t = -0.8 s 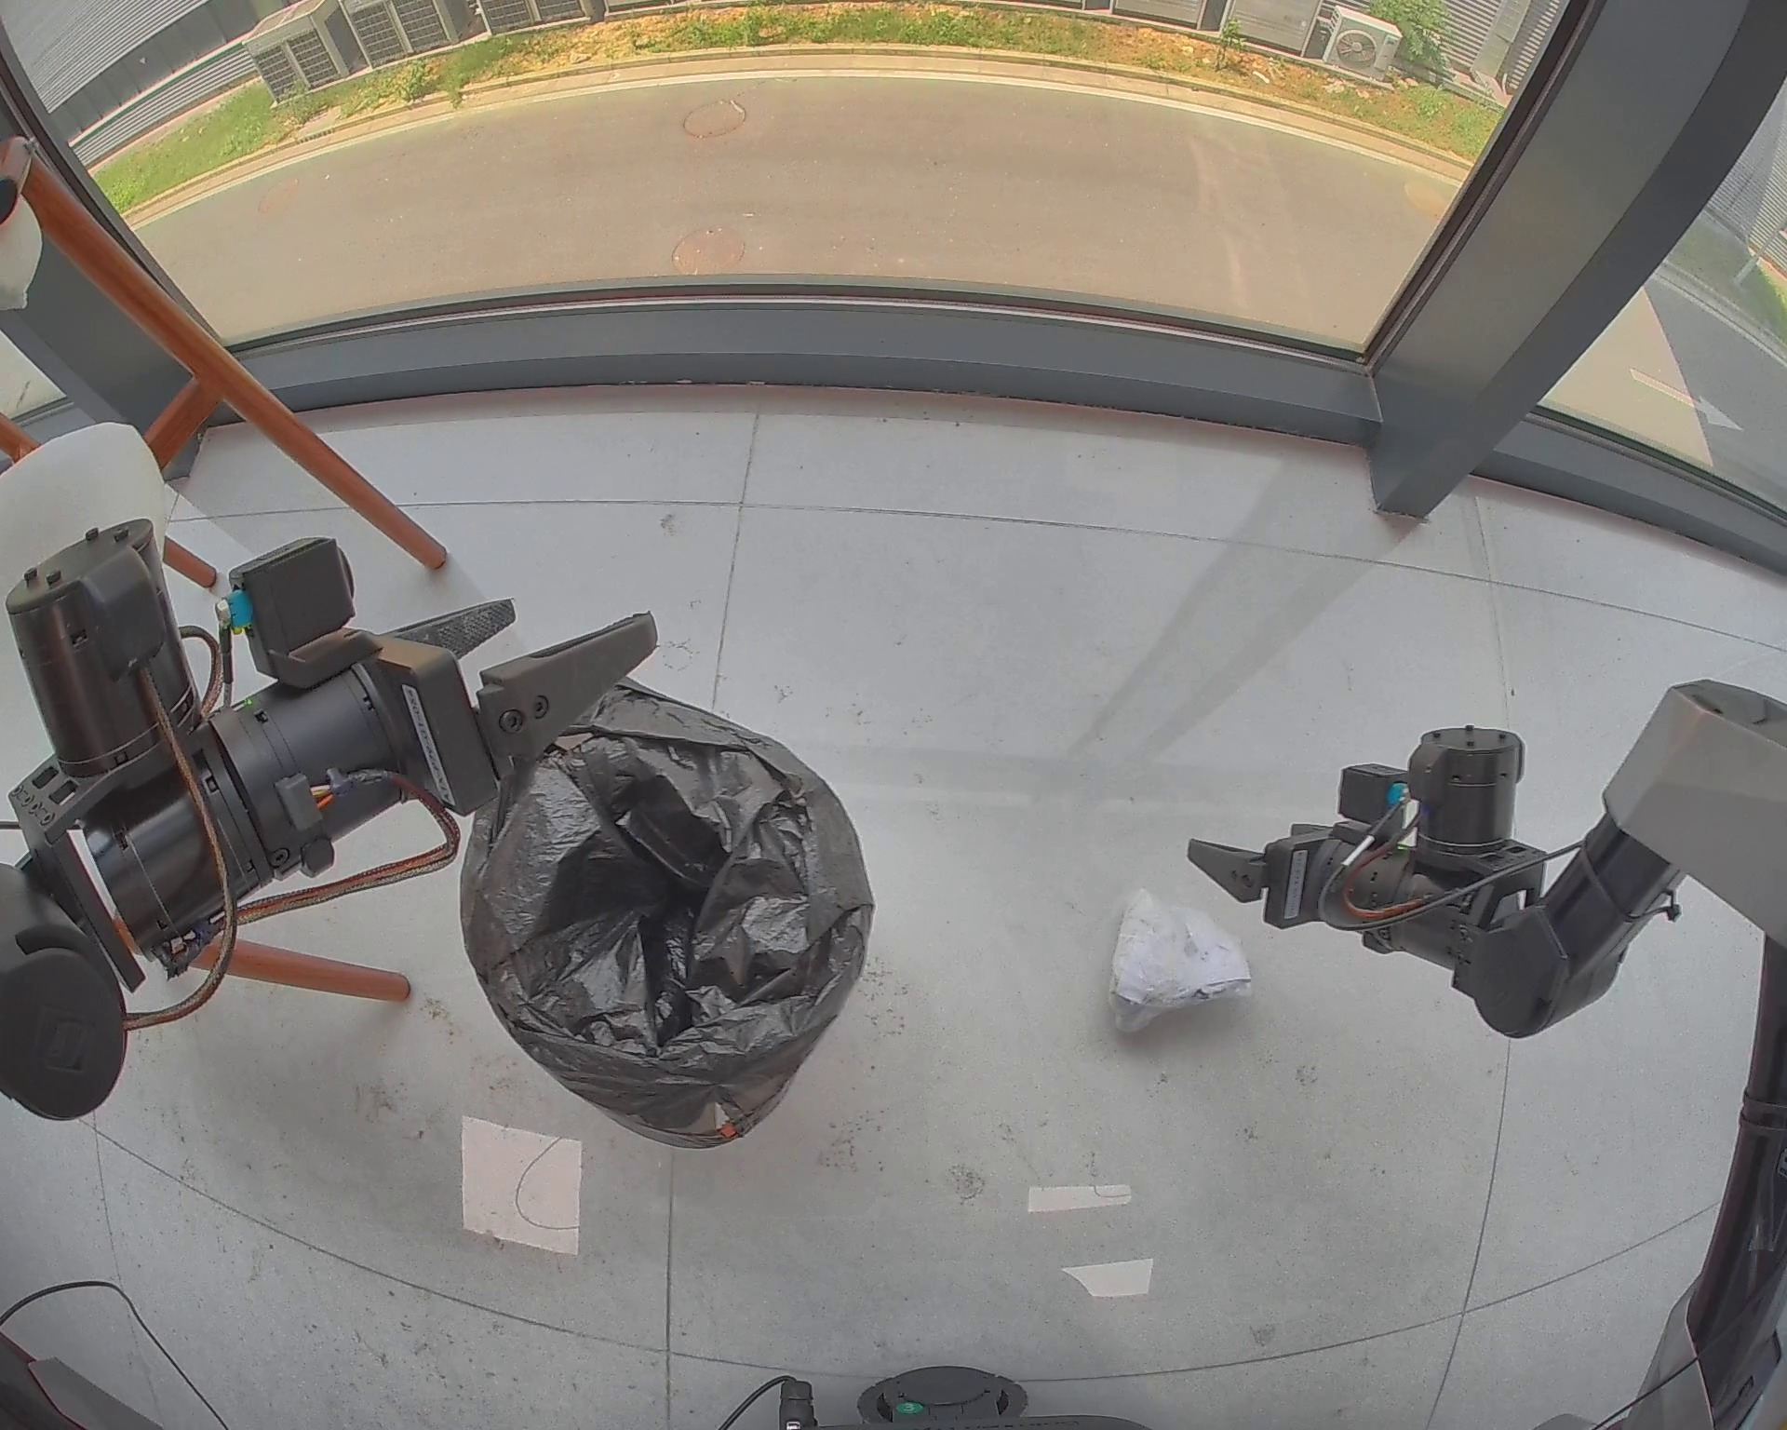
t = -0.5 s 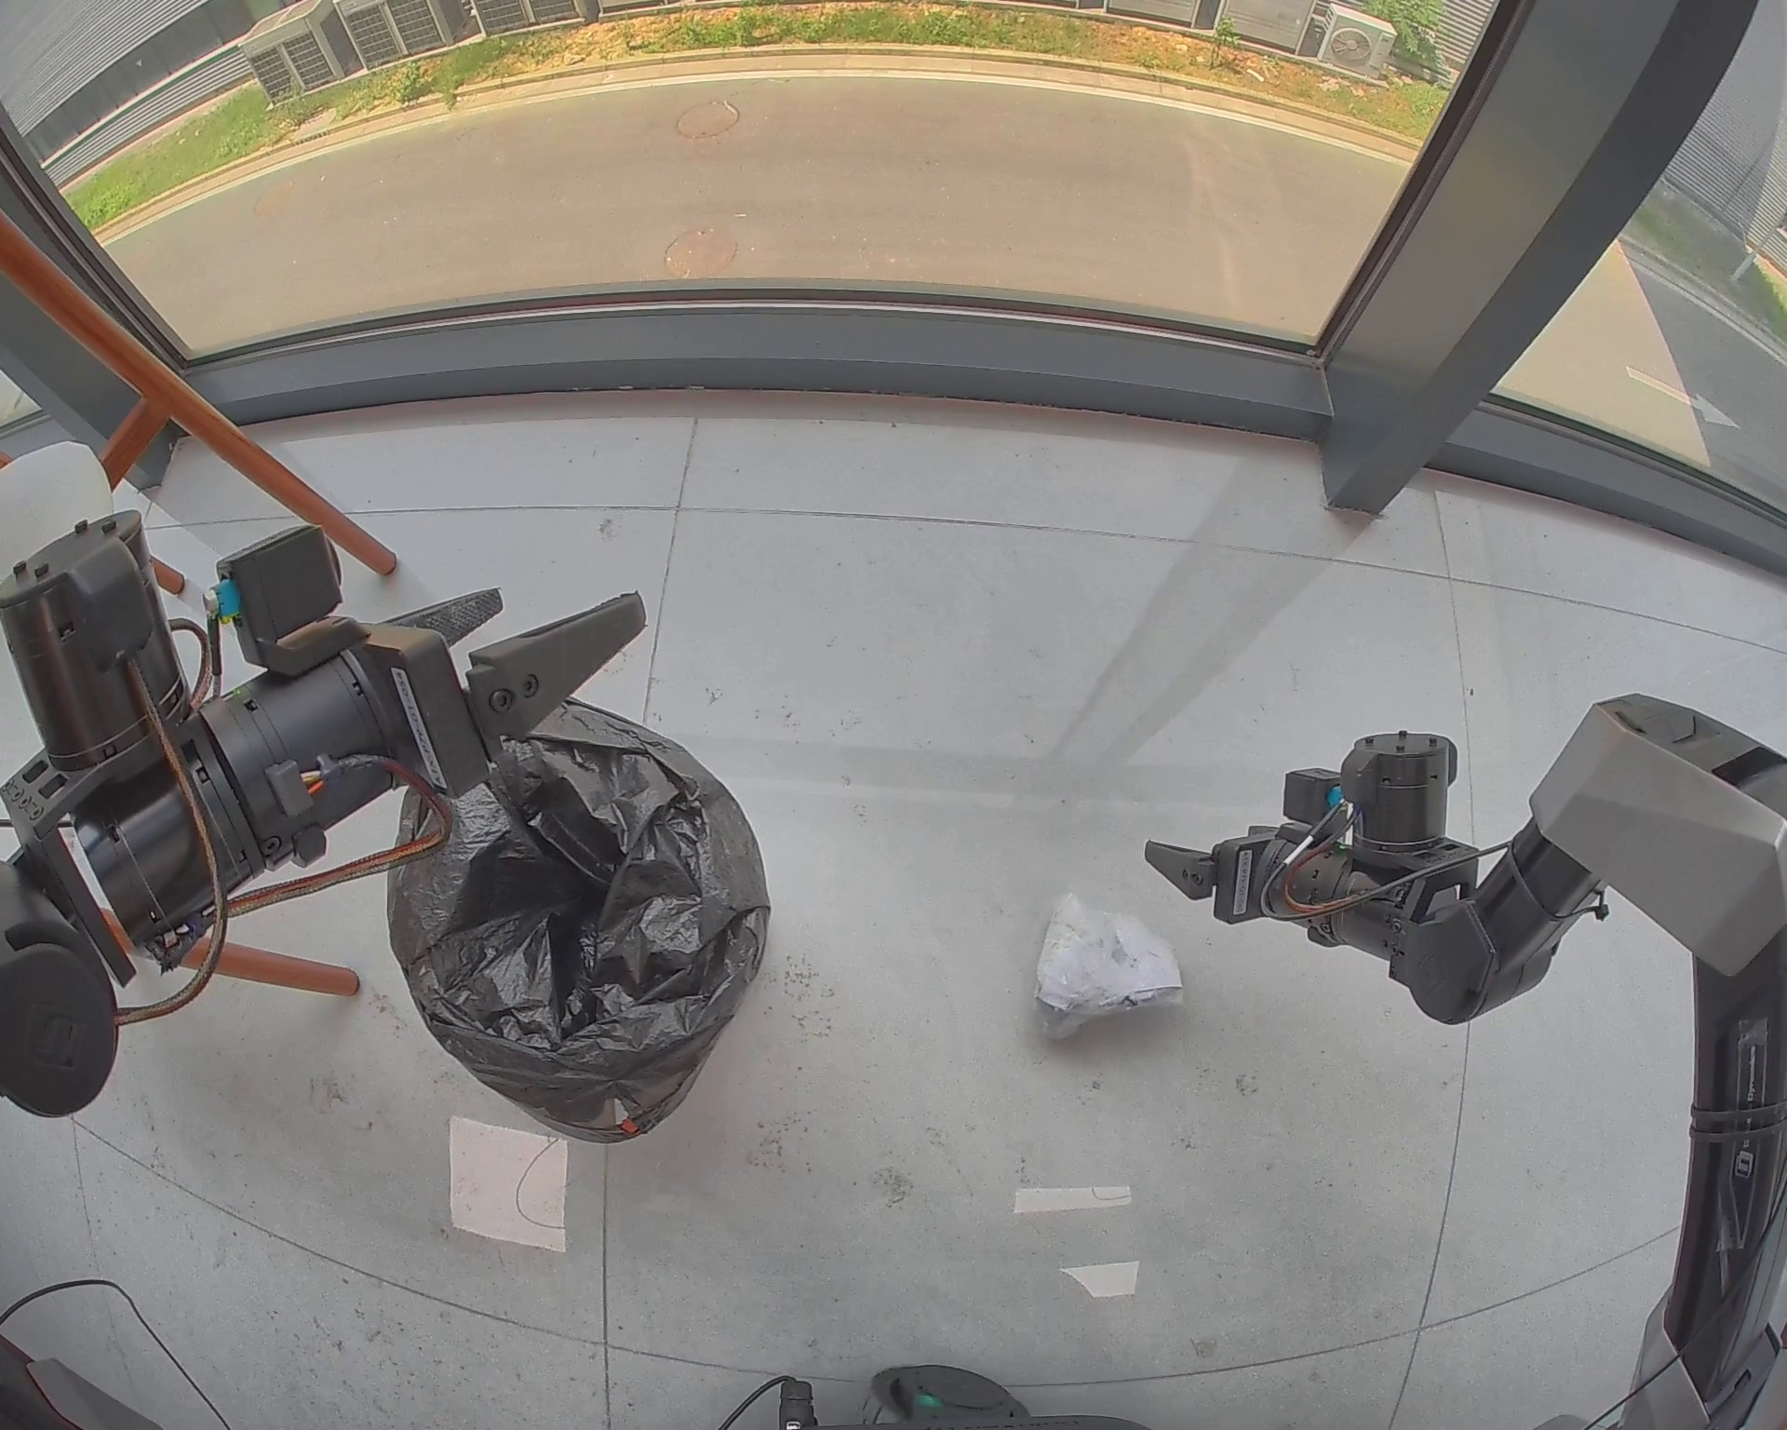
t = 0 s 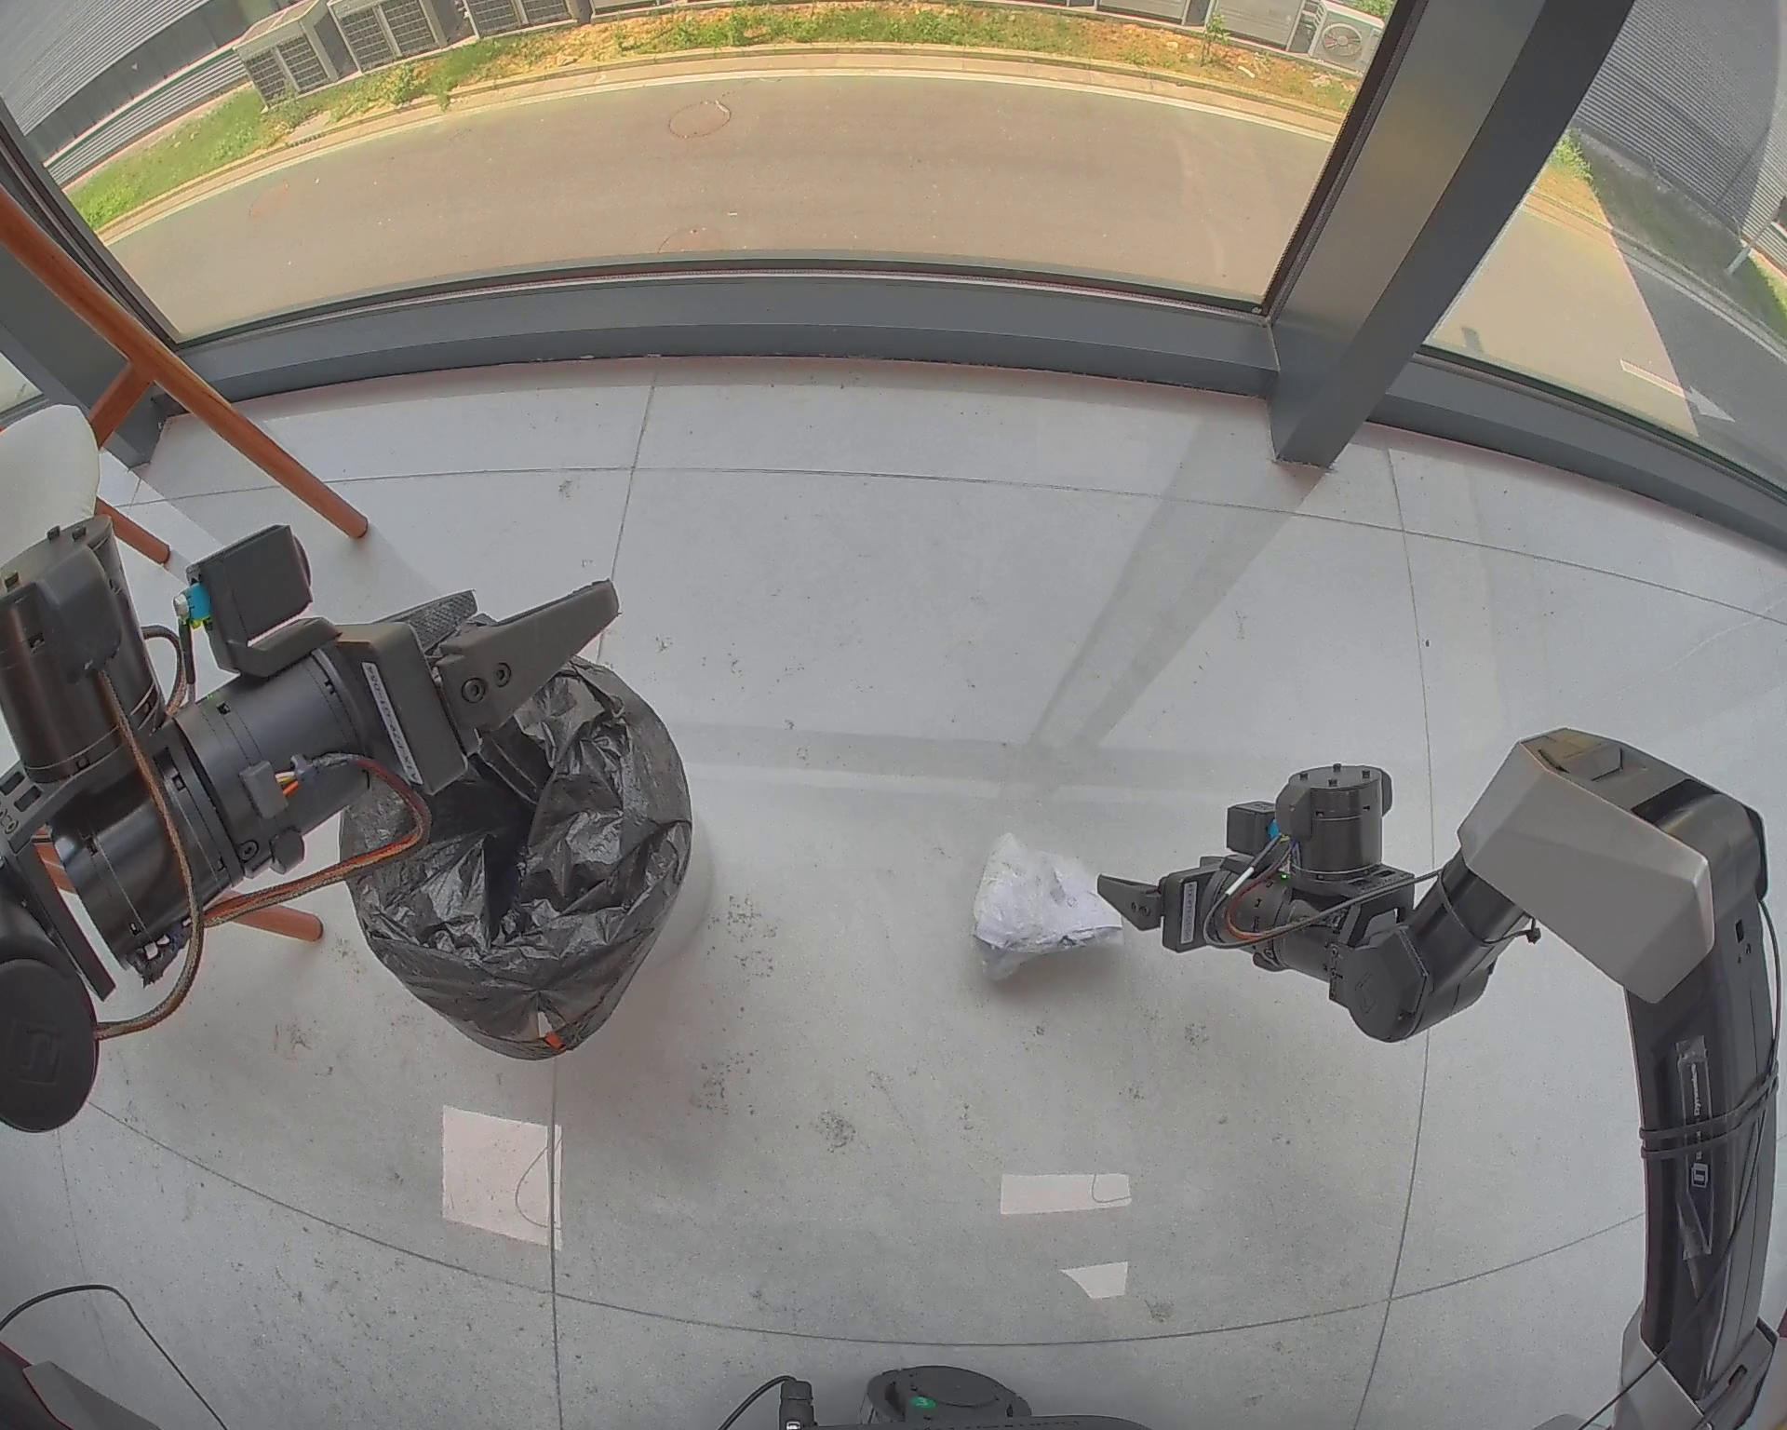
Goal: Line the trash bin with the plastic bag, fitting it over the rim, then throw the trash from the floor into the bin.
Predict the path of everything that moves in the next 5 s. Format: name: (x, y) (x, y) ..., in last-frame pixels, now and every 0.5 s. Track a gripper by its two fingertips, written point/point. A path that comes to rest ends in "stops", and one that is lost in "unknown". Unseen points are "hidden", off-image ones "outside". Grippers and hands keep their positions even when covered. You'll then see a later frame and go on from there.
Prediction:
crumpled white trash: (1041, 905) (1016, 916) (1049, 921) (1061, 887) (1068, 843) (1075, 799) (877, 813) (813, 816) (806, 832) (831, 844) (847, 918)
robot's left gripper: (472, 605)/(605, 597) (441, 589)/(580, 580) (438, 558)/(578, 545) (437, 560)/(577, 547) (436, 566)/(575, 553) (424, 552)/(563, 537) (437, 507)/(573, 495) (428, 479)/(564, 462) (426, 472)/(563, 453) (428, 459)/(564, 437) (415, 466)/(550, 445)
robot's right gripper: (1101, 886)/(1200, 869) (1060, 917)/(1158, 904) (1065, 921)/(1161, 937) (1055, 907)/(1147, 931) (1097, 911)/(1103, 913) (1120, 761)/(1127, 765) (951, 750)/(961, 758) (887, 749)/(898, 756) (875, 767)/(886, 774) (900, 768)/(912, 774) (879, 712)/(1026, 787)

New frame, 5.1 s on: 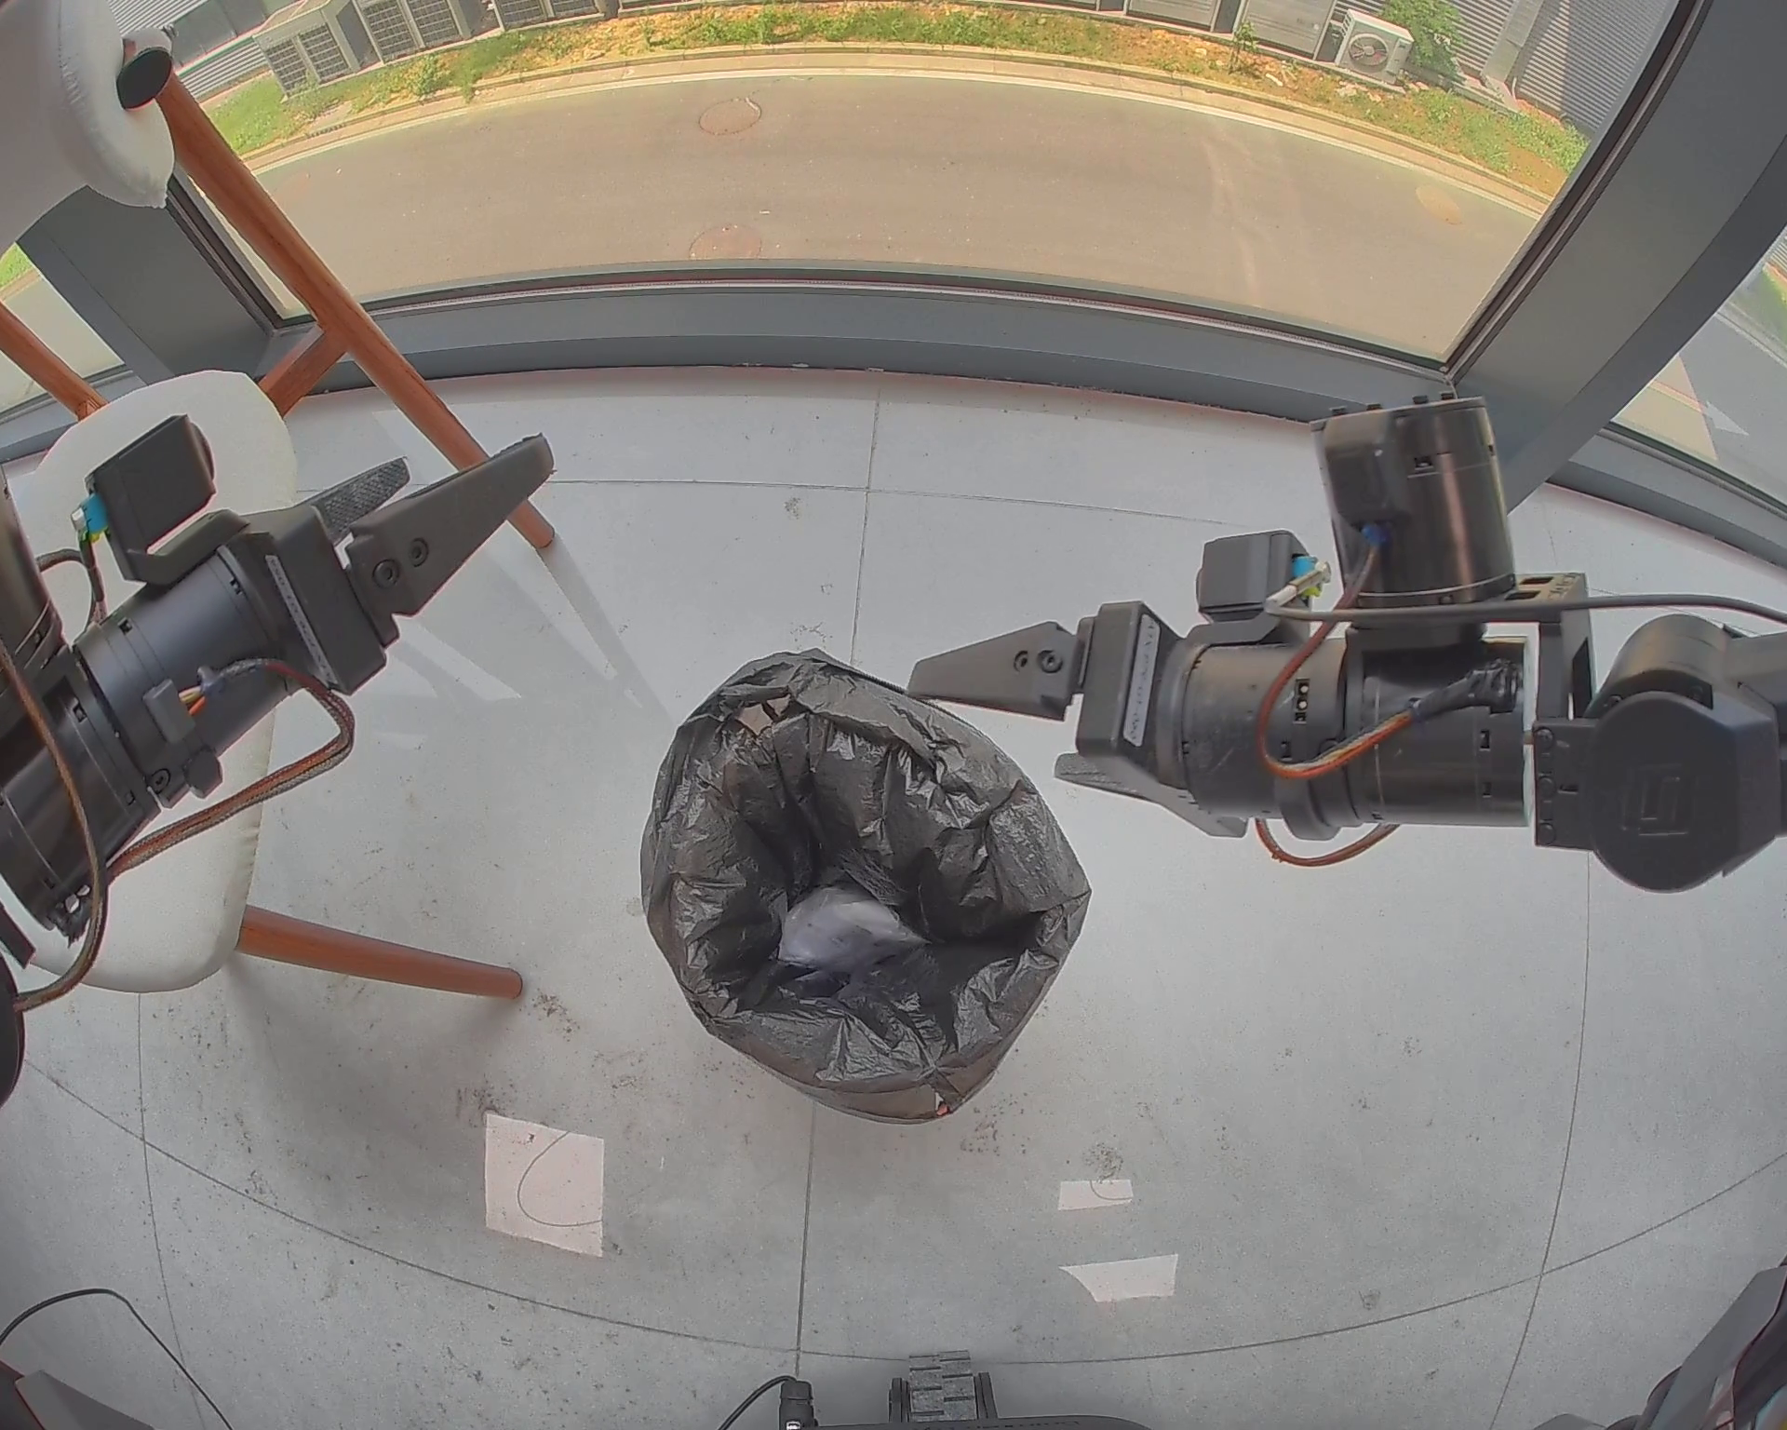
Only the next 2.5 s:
robot's left gripper: (403, 475)/(537, 454) (190, 694)/(306, 677) (113, 1061)/(224, 1114) (95, 1197)/(219, 1265) (81, 1199)/(208, 1262) unknown
robot's right gripper: (915, 692)/(1058, 771) (1469, 683)/(1550, 758) (1691, 997)/(1756, 989) (1664, 1194)/(1760, 1134) (1687, 1189)/(1780, 1129) unknown

